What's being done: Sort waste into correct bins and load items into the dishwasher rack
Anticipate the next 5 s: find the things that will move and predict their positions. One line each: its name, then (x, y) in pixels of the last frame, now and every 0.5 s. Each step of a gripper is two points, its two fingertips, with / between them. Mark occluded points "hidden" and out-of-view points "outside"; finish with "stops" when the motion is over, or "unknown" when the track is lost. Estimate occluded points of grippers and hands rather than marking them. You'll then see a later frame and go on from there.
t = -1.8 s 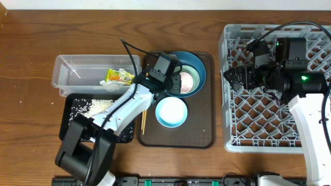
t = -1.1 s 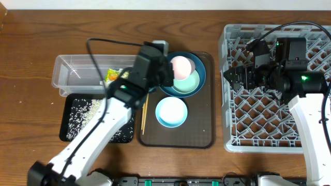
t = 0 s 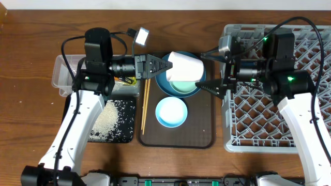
pink cup: (185, 68) (185, 68) (185, 68) (185, 66) (190, 57) (196, 55) (187, 60) (186, 59) (185, 58) (199, 51) (234, 46)
robot's left gripper: (171, 64)/(171, 64) (172, 64)/(172, 64) (172, 64)/(172, 64) (172, 64)/(172, 64) (166, 56)/(167, 56) (152, 52)/(154, 51) (167, 56)/(168, 56) (169, 62)/(170, 62) (170, 67)/(171, 67) (170, 67)/(171, 67) (159, 76)/(161, 76)
robot's right gripper: (196, 83)/(201, 57) (188, 83)/(191, 61) (185, 83)/(186, 61) (184, 80)/(186, 63) (189, 68)/(198, 57) (190, 69)/(200, 62) (185, 73)/(190, 63) (185, 71)/(190, 61) (184, 69)/(190, 58) (195, 60)/(202, 51) (251, 47)/(268, 48)

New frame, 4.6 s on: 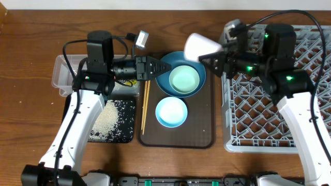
pink cup: (202, 49) (242, 45) (251, 46) (244, 47) (240, 50) (238, 52) (237, 52) (237, 52) (237, 52) (237, 52) hidden
pale green bowl: (185, 79) (185, 79) (185, 79) (185, 79) (185, 79) (185, 79) (185, 79) (185, 79) (184, 80) (199, 61) (222, 37)
robot's left gripper: (169, 67)/(170, 67) (156, 77)/(158, 76) (151, 76)/(153, 76) (150, 77)/(153, 77) (150, 77)/(152, 77) (150, 77)/(152, 77) (144, 78)/(147, 78) (139, 81)/(150, 79) (139, 82)/(150, 79) (137, 82)/(152, 78) (135, 82)/(154, 78)
robot's right gripper: (203, 57)/(213, 51) (253, 47)/(270, 49) (243, 54)/(258, 56) (239, 52)/(254, 53) (235, 54)/(252, 55) (232, 55)/(249, 55) (206, 62)/(218, 60) (193, 67)/(201, 64) (193, 77)/(195, 76) (201, 55)/(201, 55) (288, 22)/(288, 22)

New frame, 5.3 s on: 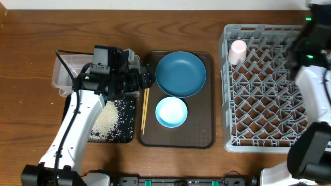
pale green bowl: hidden hidden hidden hidden (330, 59) (330, 59) (330, 59) (330, 59) (329, 59) (323, 60) (315, 63)
robot's right gripper: outside outside outside outside (319, 49)/outside (293, 42)/(309, 33) (310, 25)/(310, 25) outside outside outside outside

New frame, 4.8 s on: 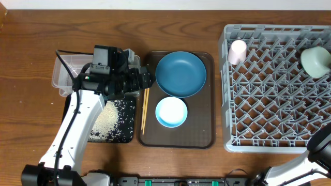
light blue bowl: (171, 112) (171, 112) (171, 112) (171, 112) (171, 112) (171, 112) (175, 114) (183, 99) (200, 59) (239, 32) (257, 32)
robot's left gripper: (135, 82)/(155, 78) (135, 82)/(155, 78) (135, 82)/(155, 78) (123, 75)/(144, 69) (68, 88)/(85, 71) stops
robot's right gripper: outside (317, 51)/(317, 51) (233, 48)/(233, 48) (174, 79)/(175, 79) (154, 114)/(158, 111) (165, 130)/(168, 126) (165, 126)/(166, 126) (160, 123)/(160, 123) (183, 73)/(183, 73) (242, 29)/(242, 29) (259, 37)/(259, 37)

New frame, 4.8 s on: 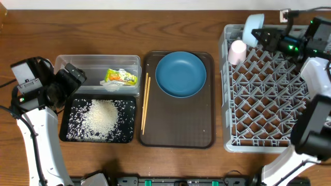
light blue bowl: (253, 30) (264, 36) (268, 42) (268, 42) (268, 42) (269, 43) (269, 48) stops
dark blue plate: (180, 74) (180, 74) (180, 74) (180, 74) (180, 74) (180, 74) (180, 74) (180, 74) (182, 76) (187, 80) (192, 84)
robot's right gripper: (253, 32)/(253, 32) (264, 41)/(264, 41) (276, 51)/(278, 55) (291, 41)/(296, 45) (266, 26)/(267, 26) (268, 38)/(270, 38) (272, 46)/(276, 46) (217, 42)/(227, 40) (162, 81)/(173, 74) (161, 97)/(167, 93) (171, 100)/(171, 100)

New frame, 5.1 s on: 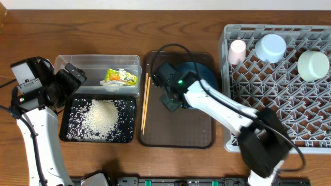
dark blue plate: (193, 85) (213, 83) (232, 81) (242, 81) (246, 82) (252, 83) (266, 83) (273, 90) (270, 100) (271, 104) (272, 105)
robot's right gripper: (172, 98)/(172, 98) (236, 74)/(236, 74) (244, 81)/(244, 81) (243, 83)/(243, 83) (258, 80)/(258, 80) (258, 81)/(258, 81) (275, 89)/(275, 89) (295, 93)/(294, 95) (314, 97)/(312, 101) (302, 87)/(304, 89) (237, 62)/(250, 62)

